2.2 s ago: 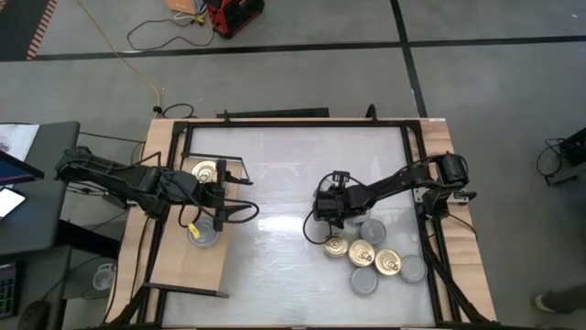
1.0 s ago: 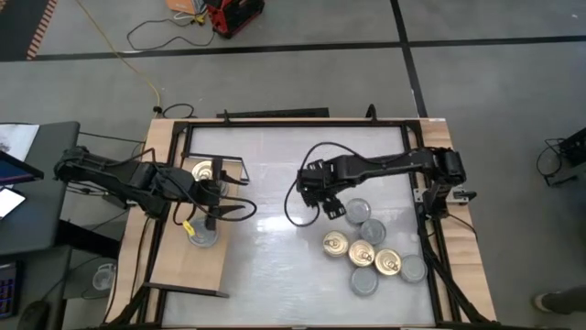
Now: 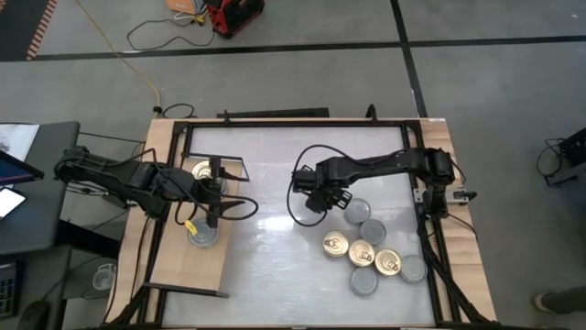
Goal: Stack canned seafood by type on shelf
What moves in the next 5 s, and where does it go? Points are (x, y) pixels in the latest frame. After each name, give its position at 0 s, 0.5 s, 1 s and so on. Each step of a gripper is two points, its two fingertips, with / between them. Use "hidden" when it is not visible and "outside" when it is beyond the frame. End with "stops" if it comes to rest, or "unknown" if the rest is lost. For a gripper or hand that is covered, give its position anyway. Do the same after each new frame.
silver-topped seafood can: hidden hidden (320, 190) (299, 184) (287, 180) (283, 184) (281, 190) (280, 194) (277, 195) (250, 218) (222, 241)
robot's left gripper: (246, 180)/(245, 200) (246, 181)/(245, 200) (245, 176)/(243, 193) (253, 199)/(246, 206) (271, 201)/(264, 200) (273, 203)/(266, 199) (278, 204)/(270, 199) (280, 203)/(274, 197) (279, 201)/(275, 198) (264, 222)/(261, 222) (216, 248)/(213, 254)
robot's right gripper: (328, 195)/(313, 185) (330, 193)/(321, 186) (323, 194)/(319, 186) (300, 183)/(297, 177) (288, 176)/(283, 172) (287, 184)/(282, 180) (284, 187)/(280, 182) (283, 192)/(278, 188) (278, 189)/(273, 182) (287, 173)/(282, 166) (279, 172)/(278, 160)

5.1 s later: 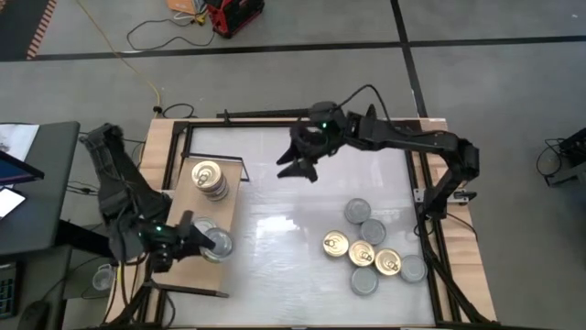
silver-topped seafood can: (216, 246) (206, 247) (202, 236) (202, 227) stops
robot's left gripper: (214, 246)/(211, 252) (204, 246)/(200, 253) (200, 237)/(196, 243) (200, 226)/(196, 232) (200, 223)/(197, 230) (199, 226)/(194, 236) (200, 224)/(194, 238) (203, 224)/(195, 240) (202, 222)/(194, 239) (213, 230)/(205, 251) (226, 195)/(222, 214)
robot's right gripper: (277, 178)/(276, 166) (275, 197)/(274, 183) (278, 212)/(274, 196) (276, 210)/(273, 193) (274, 210)/(273, 193) (273, 211)/(271, 194) (272, 210)/(270, 193) (272, 211)/(270, 194) (275, 212)/(274, 195) (285, 223)/(286, 206) (310, 221)/(313, 205)

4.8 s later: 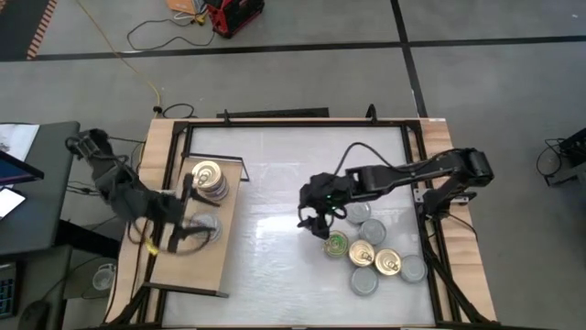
robot's left gripper: (221, 207)/(217, 227) (239, 209)/(234, 229) (265, 235)/(259, 256) (265, 241)/(259, 261) (273, 244)/(267, 264) (273, 251)/(265, 270) (277, 246)/(269, 265) (279, 234)/(274, 254) stops
robot's right gripper: (298, 225)/(298, 208) (319, 239)/(321, 222) (310, 243)/(316, 225) (306, 230)/(314, 213) (307, 255)/(311, 237) (322, 267)/(325, 250) (337, 267)/(337, 250) (341, 260)/(341, 251) (339, 257)/(339, 254) (335, 260)/(334, 259) (333, 261)/(333, 260)

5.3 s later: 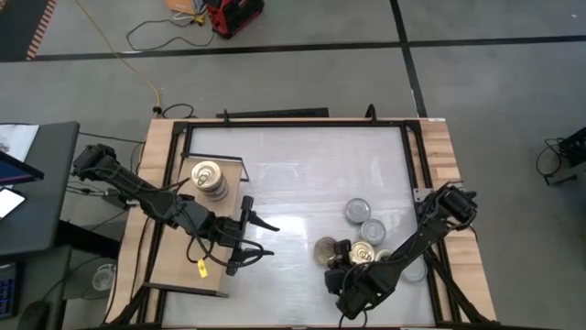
gold pull-tab seafood can: (327, 251) (320, 265) (320, 264) (320, 262) hidden hidden hidden hidden hidden hidden (312, 226)
robot's left gripper: (279, 233)/(275, 253) (279, 233)/(275, 253) (279, 228)/(276, 249) (278, 216)/(277, 236) (256, 212)/(254, 233) (254, 209)/(253, 229) (254, 209)/(253, 229) (254, 209)/(253, 229) (254, 215)/(252, 235) (249, 194)/(251, 211) (249, 222)/(247, 232)
robot's right gripper: (330, 266)/(330, 265) (328, 262)/(328, 261) (342, 277)/(342, 267) (334, 277)/(322, 255) (337, 258)/(319, 246) (334, 262)/(314, 257) (328, 256)/(308, 256) (328, 259)/(308, 257) (327, 253)/(312, 250) (330, 247)/(320, 240) (319, 226)/(313, 216)

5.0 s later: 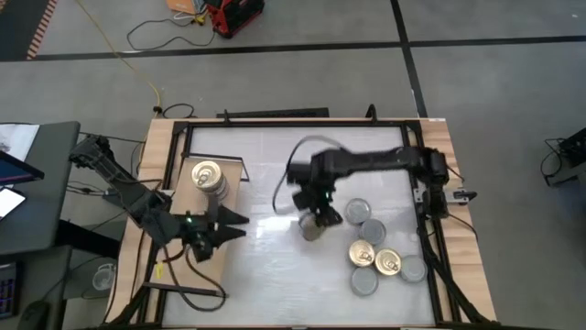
gold pull-tab seafood can: (312, 226) (300, 217) (288, 208) (277, 199) (274, 198) (261, 192) (232, 181) (217, 179) (214, 182) (216, 190) (214, 185)
robot's left gripper: (249, 222)/(247, 232) (260, 213)/(254, 212) (265, 206)/(259, 206) (271, 200)/(263, 198) (271, 203)/(266, 201) (266, 203)/(263, 203) (225, 180)/(229, 190) (213, 176)/(217, 188) (207, 179)/(212, 191) (212, 191)/(215, 201) (210, 186)/(213, 195)
robot's right gripper: (319, 226)/(313, 216) (289, 195)/(285, 191) (285, 196)/(281, 192) (281, 200)/(278, 197) (278, 198)/(275, 195) (277, 190)/(272, 187) (278, 163)/(273, 154) (259, 184)/(255, 162) (238, 190)/(235, 171) (233, 204)/(227, 185) (232, 212)/(226, 193)

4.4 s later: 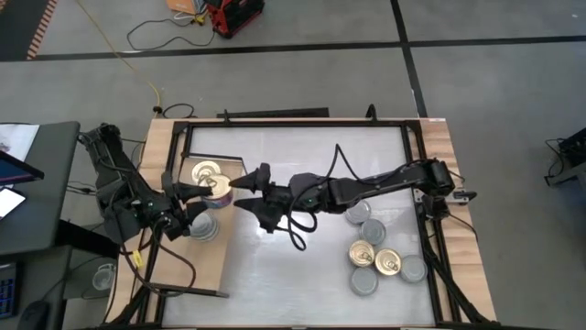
gold pull-tab seafood can: (216, 191) (214, 185) (213, 184) (212, 183) (212, 182) (212, 182) (208, 180) (208, 172) stops
robot's left gripper: (212, 190)/(215, 201) (210, 186)/(214, 196) (210, 185)/(213, 194) (209, 183)/(213, 193) (208, 182)/(213, 194) (203, 193)/(210, 216) (186, 182)/(181, 212) (190, 177)/(187, 205) (188, 166)/(189, 193) stops
robot's right gripper: (234, 202)/(228, 183) (231, 206)/(226, 187) (217, 213)/(210, 197) (219, 192)/(213, 179) (219, 186)/(215, 177) (222, 179)/(218, 170) (213, 186)/(209, 178) (213, 174)/(210, 167) (218, 176)/(211, 165) (217, 177)/(210, 166) (213, 177)/(208, 164)

